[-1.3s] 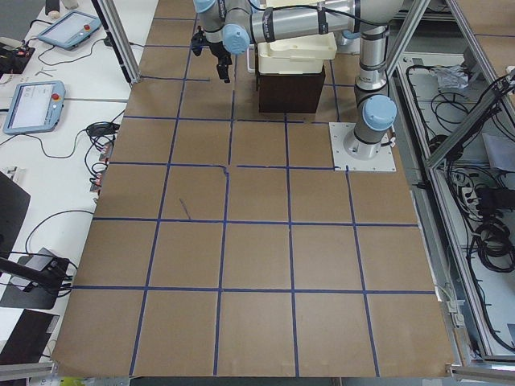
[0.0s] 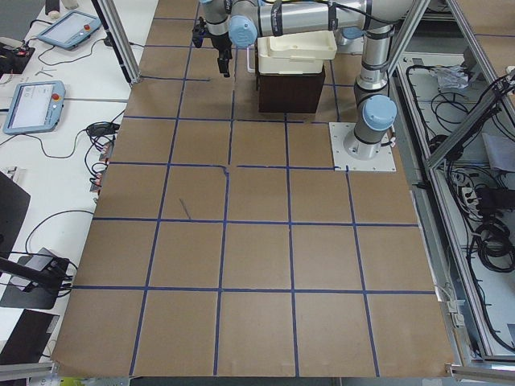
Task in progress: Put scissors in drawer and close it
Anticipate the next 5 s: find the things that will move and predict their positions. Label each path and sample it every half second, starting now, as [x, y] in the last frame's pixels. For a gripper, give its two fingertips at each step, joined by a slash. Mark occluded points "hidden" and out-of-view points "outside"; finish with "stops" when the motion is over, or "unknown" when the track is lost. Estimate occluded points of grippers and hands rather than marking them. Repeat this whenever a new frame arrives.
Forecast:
robot's left gripper: [227, 77]/[230, 60] [229, 78]/[230, 60] [231, 78]/[232, 61] [234, 77]/[235, 59] [234, 75]/[236, 58] [236, 79]/[238, 64] [239, 75]/[240, 60] stops

